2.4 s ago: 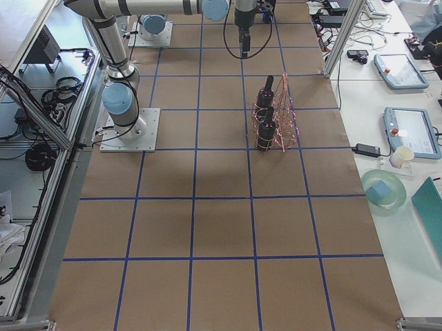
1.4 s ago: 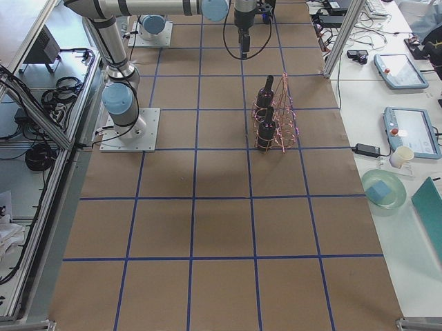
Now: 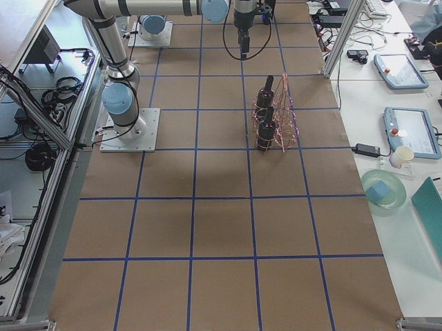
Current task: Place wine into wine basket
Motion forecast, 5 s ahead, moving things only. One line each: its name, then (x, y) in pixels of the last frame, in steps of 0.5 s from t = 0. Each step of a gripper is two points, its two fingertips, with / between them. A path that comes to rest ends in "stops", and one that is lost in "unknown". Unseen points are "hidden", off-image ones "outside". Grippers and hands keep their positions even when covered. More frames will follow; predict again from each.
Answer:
dark wine bottle: (269, 6) (265, 15) (262, 23) (259, 32) (253, 39) (247, 45) (241, 52) stops
robot's left gripper: outside outside outside/(271, 0) (259, 13)/(259, 16) (246, 25)/(247, 28) (241, 31)/(241, 35) (240, 34)/(240, 38) (238, 32)/(238, 39) (240, 22)/(240, 31) outside/(243, 6) outside

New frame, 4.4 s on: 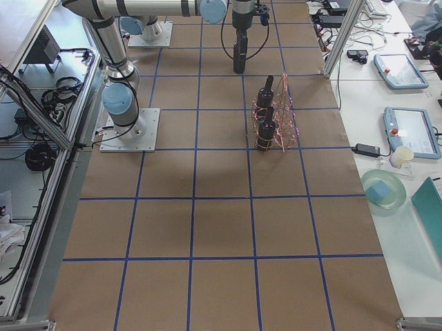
robot's left gripper: (241, 1)/(242, 9) outside outside outside outside outside stops
robot's right gripper: (239, 45)/(242, 59) (240, 45)/(242, 59) (239, 35)/(240, 49) (238, 15)/(237, 27) (237, 11)/(236, 22) (239, 18)/(238, 28) (243, 27)/(243, 37) (244, 29)/(243, 39) (242, 34)/(242, 38) (243, 32)/(242, 35) (244, 28)/(244, 32)

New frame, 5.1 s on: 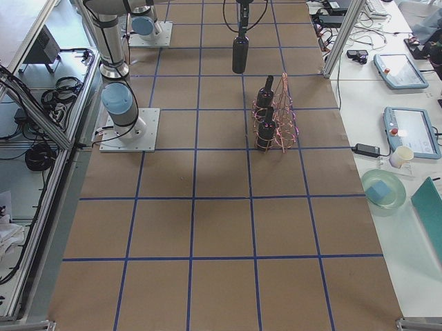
dark wine bottle: (240, 51) (246, 68) (251, 85) (261, 93) (267, 98) (267, 101) (267, 104) (266, 107) (266, 110) (265, 114) (265, 114)
robot's right gripper: (244, 29)/(244, 33) (245, 47)/(246, 52) (254, 63)/(256, 69) (266, 71)/(268, 77) (273, 73)/(275, 79) (273, 76)/(275, 82) (273, 80)/(275, 86) (270, 86)/(272, 92) (269, 93)/(271, 99) (268, 90)/(272, 102) (261, 65)/(266, 80)

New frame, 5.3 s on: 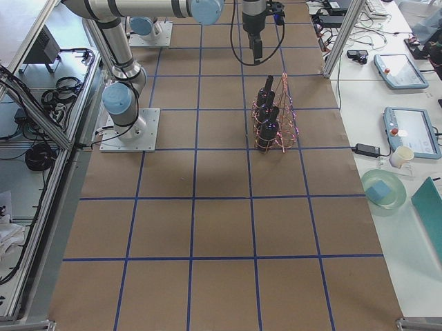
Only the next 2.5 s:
robot's right gripper: (252, 48)/(256, 63) (247, 38)/(248, 52) (247, 41)/(249, 53) stops

